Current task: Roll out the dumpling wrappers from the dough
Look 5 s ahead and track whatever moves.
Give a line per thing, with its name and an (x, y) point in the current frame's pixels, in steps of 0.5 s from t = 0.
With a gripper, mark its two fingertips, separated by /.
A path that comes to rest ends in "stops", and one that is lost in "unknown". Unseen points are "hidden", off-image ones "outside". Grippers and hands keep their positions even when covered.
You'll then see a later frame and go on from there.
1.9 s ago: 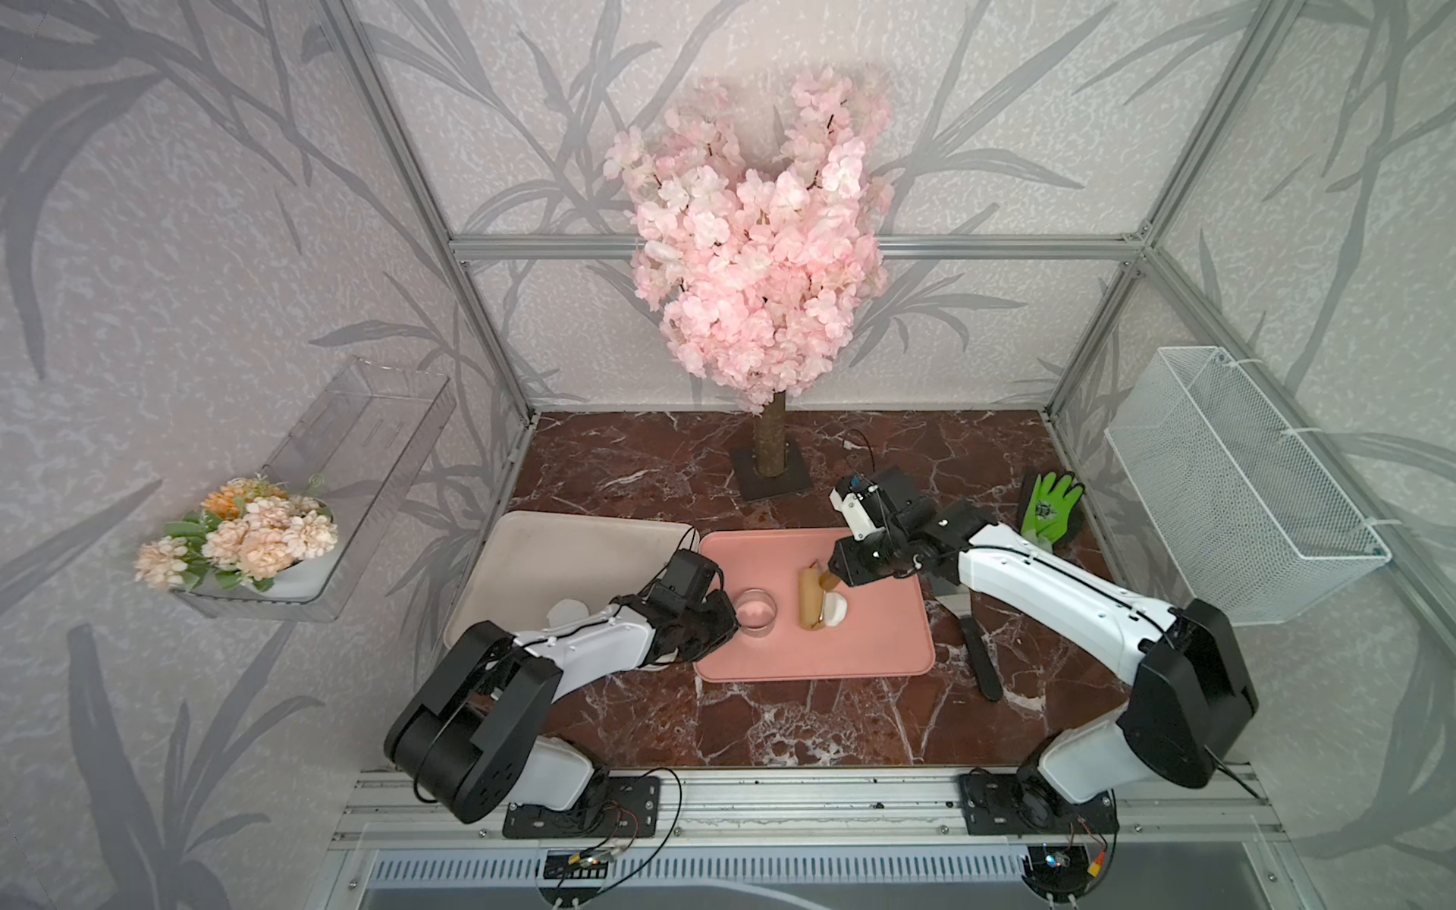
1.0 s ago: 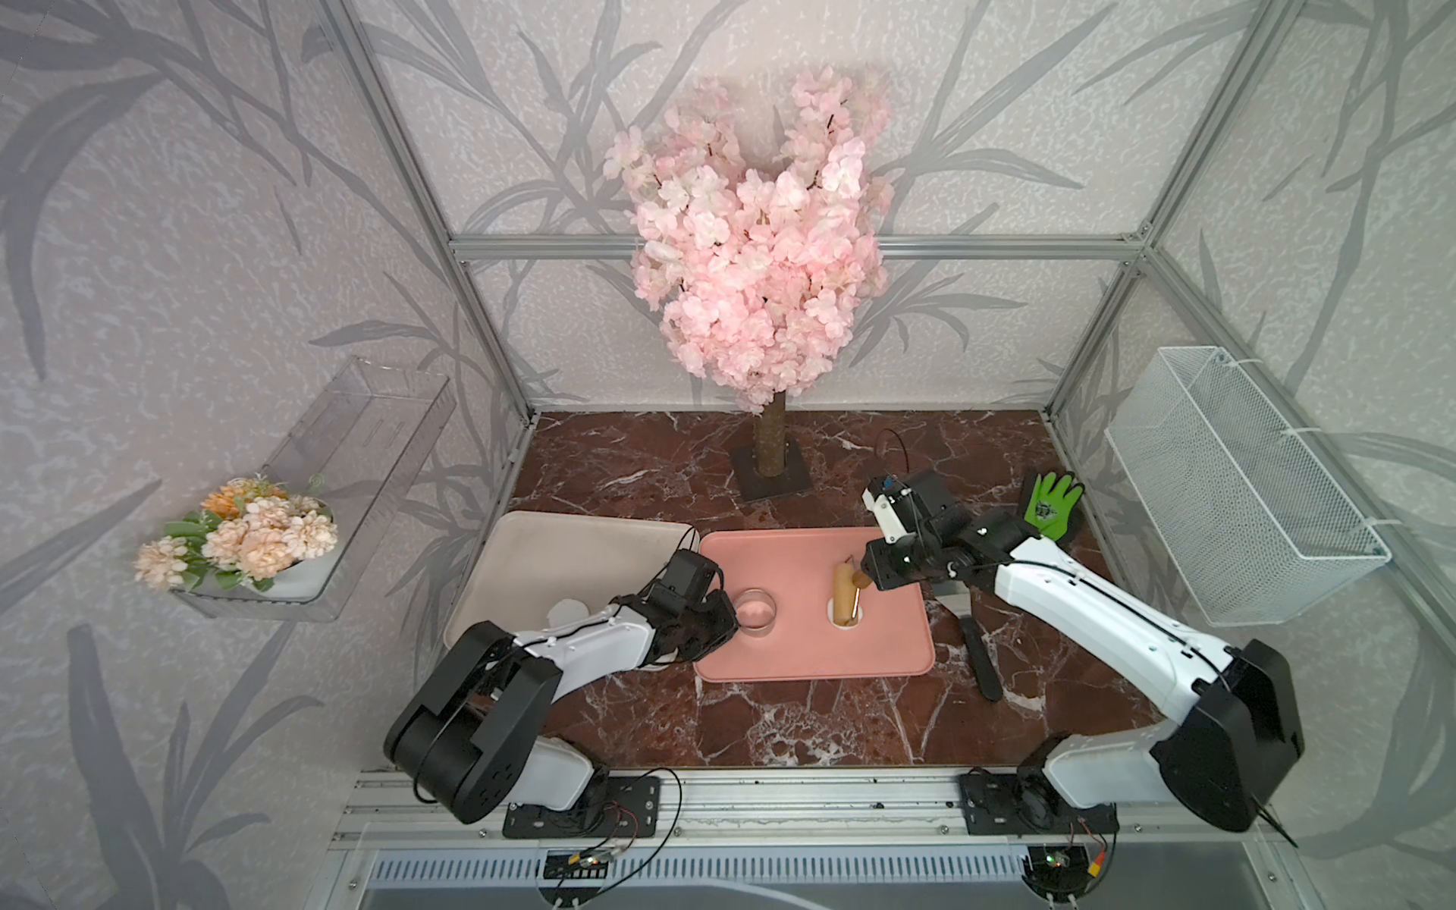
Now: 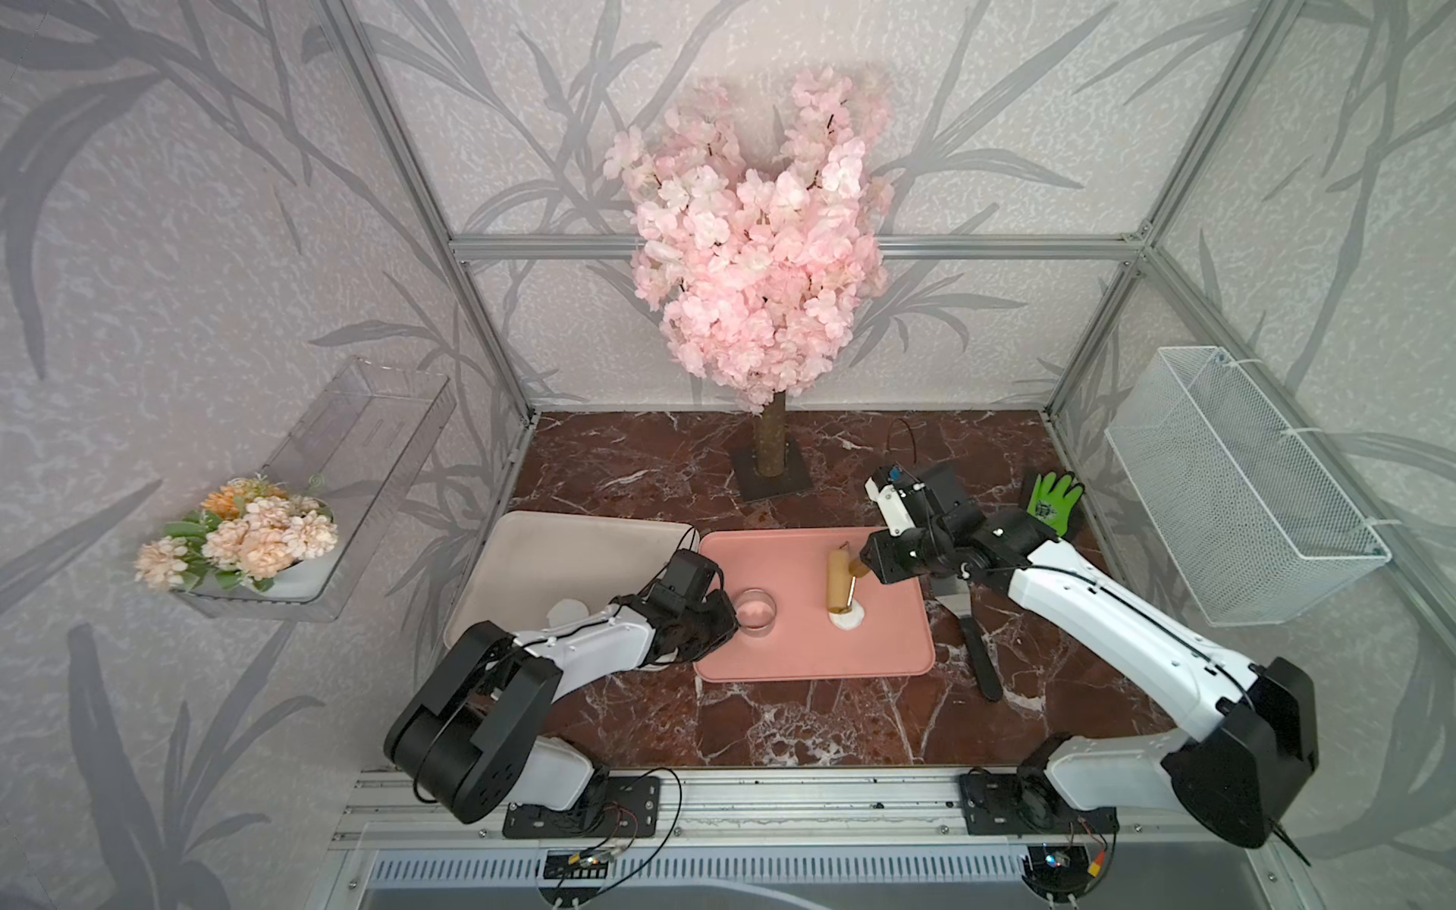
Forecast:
wooden dough roller: (849, 573) (851, 580) (853, 587) (855, 594) (838, 592) (844, 590) (855, 588) (865, 588) (858, 575) (857, 589) (873, 594)

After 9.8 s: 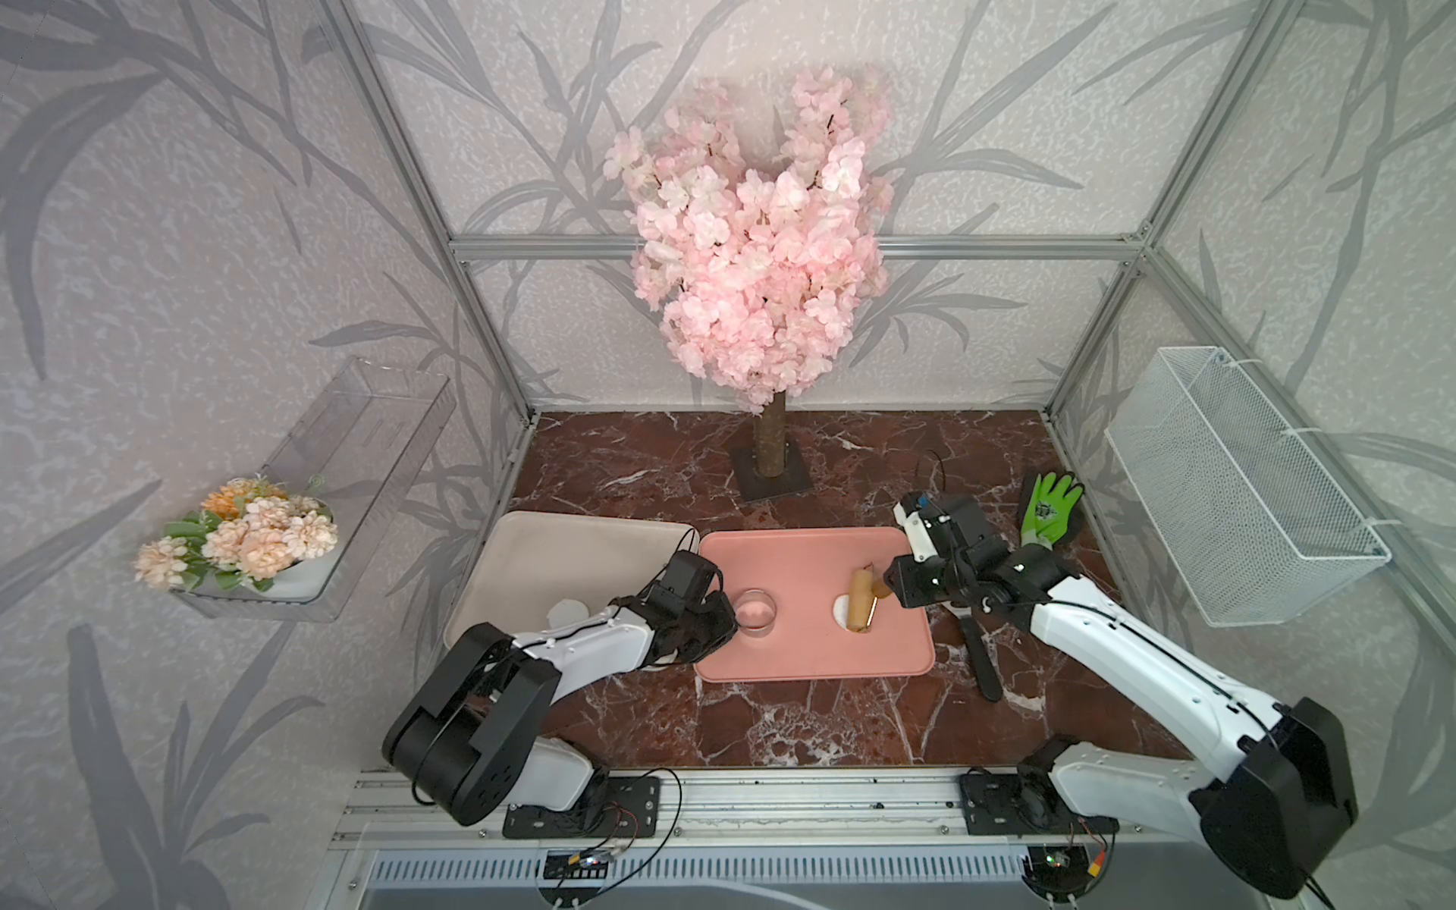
wooden dough roller: (869, 594) (889, 594) (862, 594) (833, 591) (856, 594) (880, 596) (871, 591) (847, 584) (845, 582) (858, 581) (871, 580)
robot's right gripper: (888, 578)/(903, 575) (906, 578)/(923, 576) (877, 576)/(892, 572) (849, 569)/(864, 567) (877, 567)/(893, 564) (900, 577)/(916, 576) (899, 561)/(915, 559) (861, 568)/(876, 567) (871, 561)/(886, 560) (898, 576)/(914, 576) (901, 565)/(917, 563)

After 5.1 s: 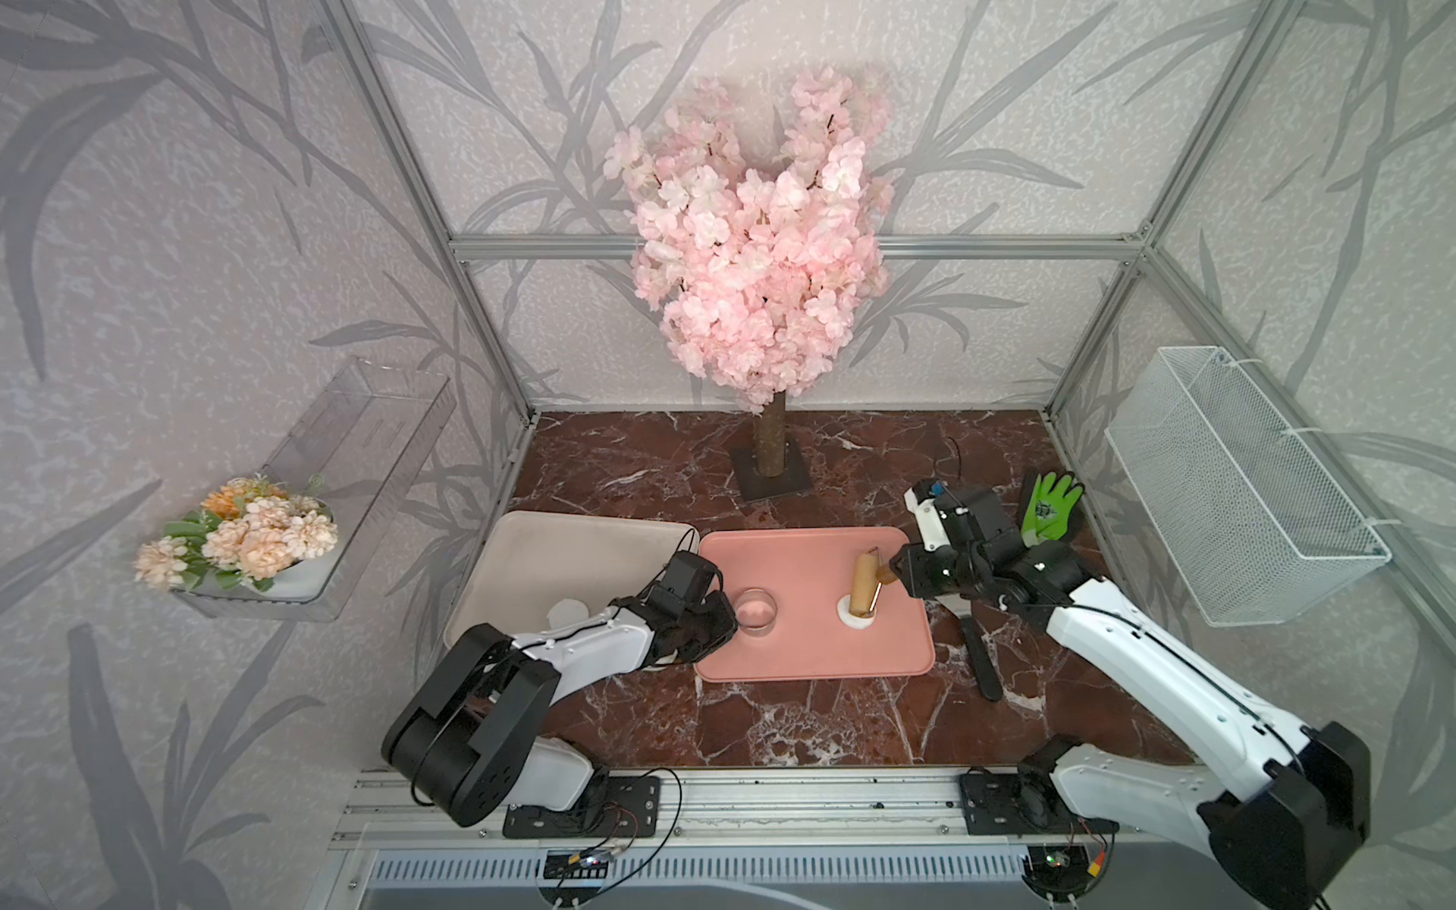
wooden dough roller: (874, 580) (843, 582) (856, 580) (850, 597) (855, 592) (852, 593) (847, 591) (865, 592) (880, 596) (895, 596) (895, 593)
robot's right gripper: (892, 563)/(908, 561) (855, 567)/(869, 566) (884, 562)/(899, 560) (867, 582)/(882, 580) (867, 575)/(881, 573) (885, 584)/(900, 581) (860, 579)/(875, 576) (886, 580)/(901, 577) (900, 579)/(917, 578) (910, 581)/(927, 580) (916, 576)/(933, 574)

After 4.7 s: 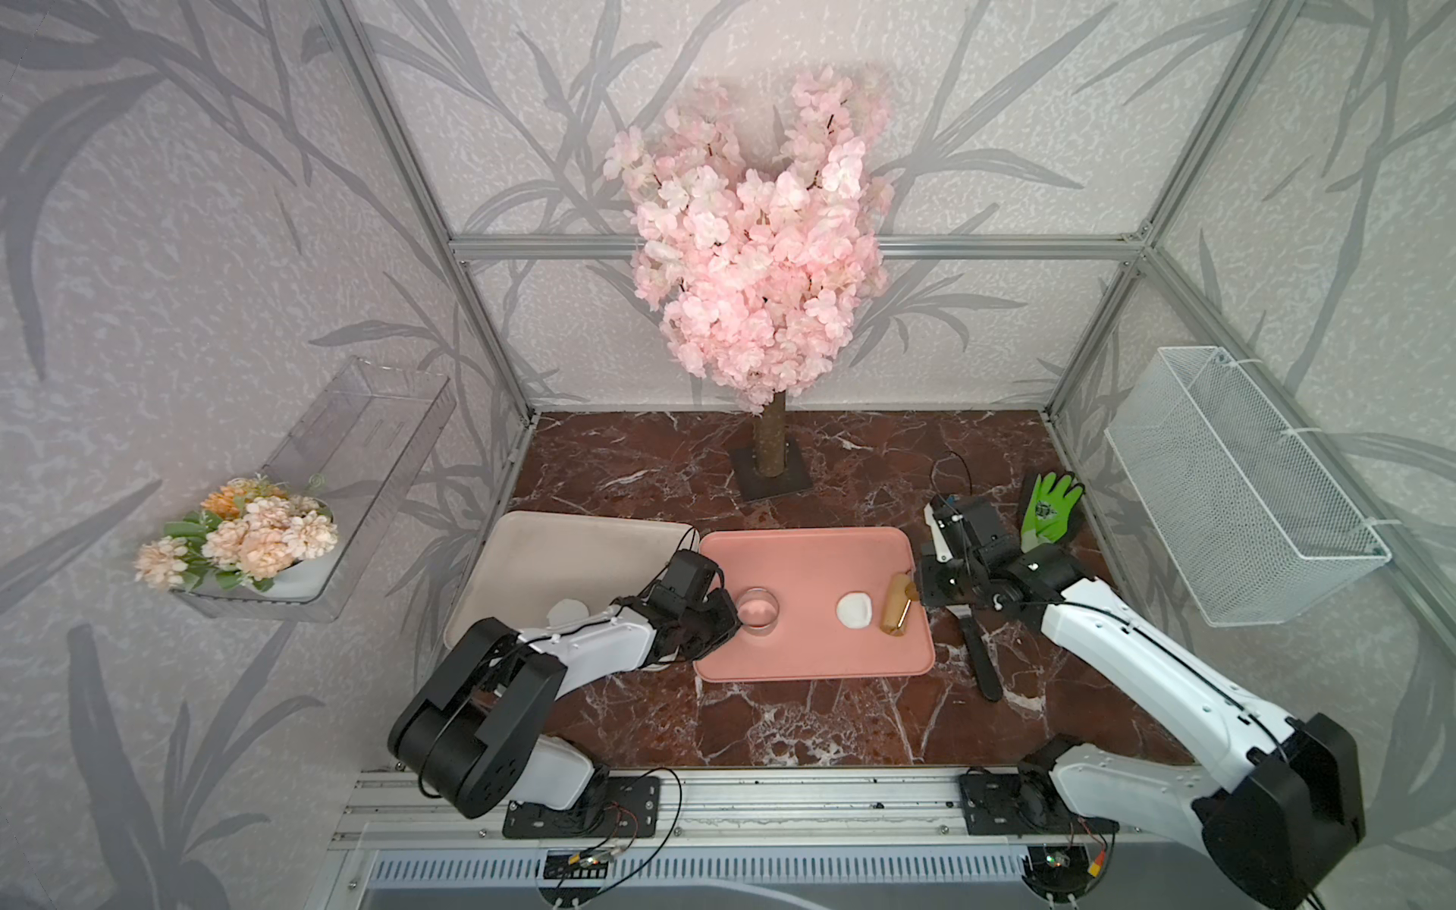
wooden dough roller: (903, 596) (890, 591) (875, 591) (866, 590) (861, 587) (863, 591) (862, 597) (857, 604) (855, 598) (880, 591) (881, 581)
robot's right gripper: (918, 578)/(935, 577) (910, 563)/(927, 560) (883, 574)/(899, 571) (868, 568)/(884, 564) (856, 562)/(872, 558) (848, 554)/(865, 550) (867, 578)/(883, 575) (858, 574)/(874, 571) (853, 559)/(869, 557) (899, 559)/(916, 558) (879, 550)/(896, 547)

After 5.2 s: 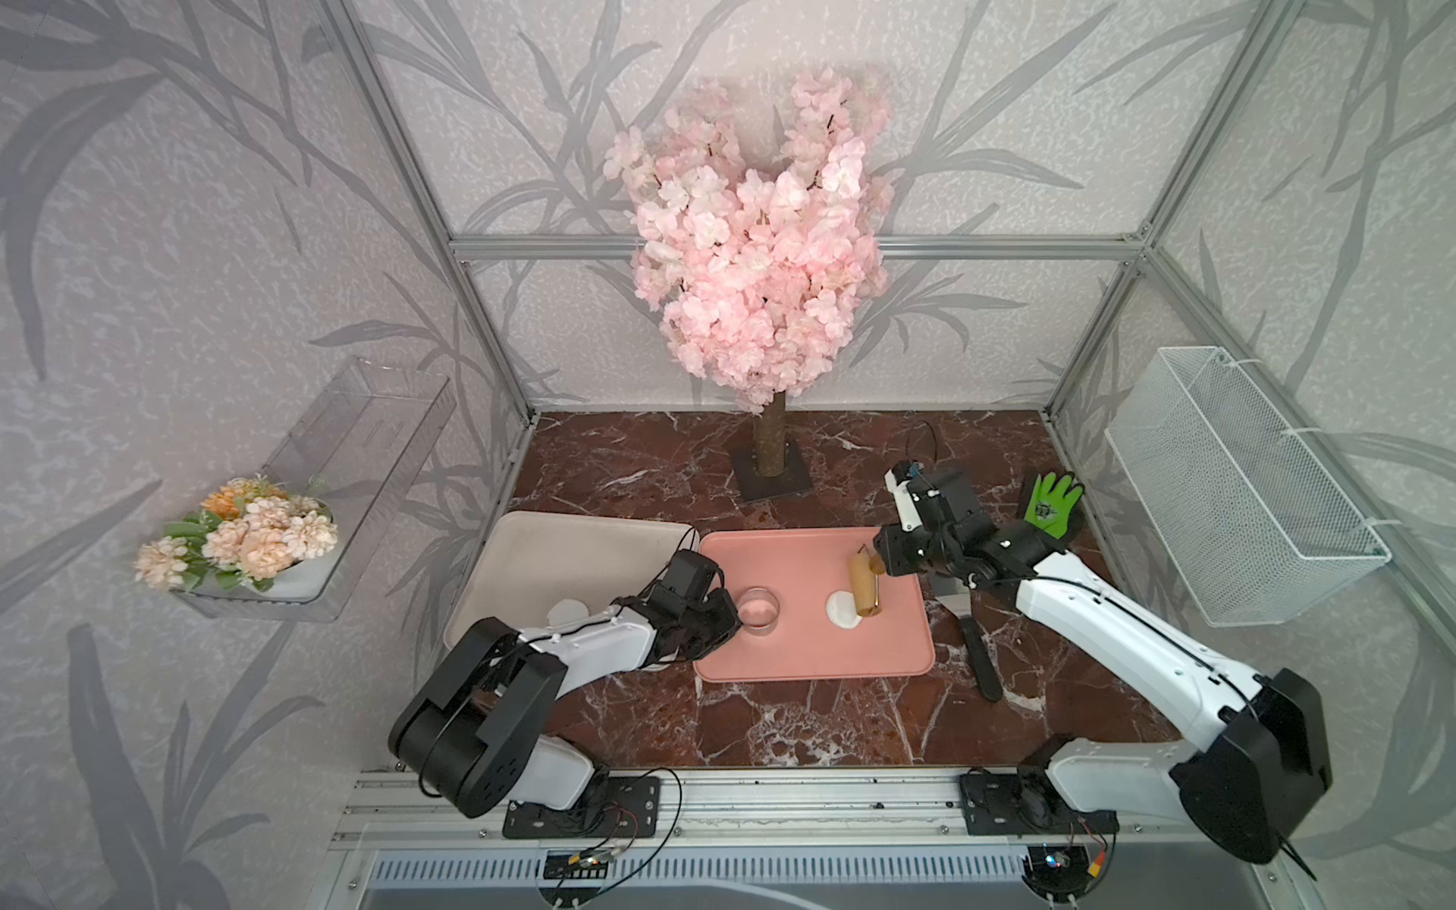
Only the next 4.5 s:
wooden dough roller: (871, 576) (865, 579) (849, 589) (843, 596) (837, 602) (852, 607) stops
robot's right gripper: (875, 542)/(891, 539) (860, 556)/(876, 554) (846, 554)/(861, 551) (826, 555)/(842, 553) (825, 566)/(840, 564) (858, 565)/(873, 563) (853, 567)/(868, 565) (844, 557)/(859, 556) (844, 554)/(859, 553) (854, 562)/(870, 561)

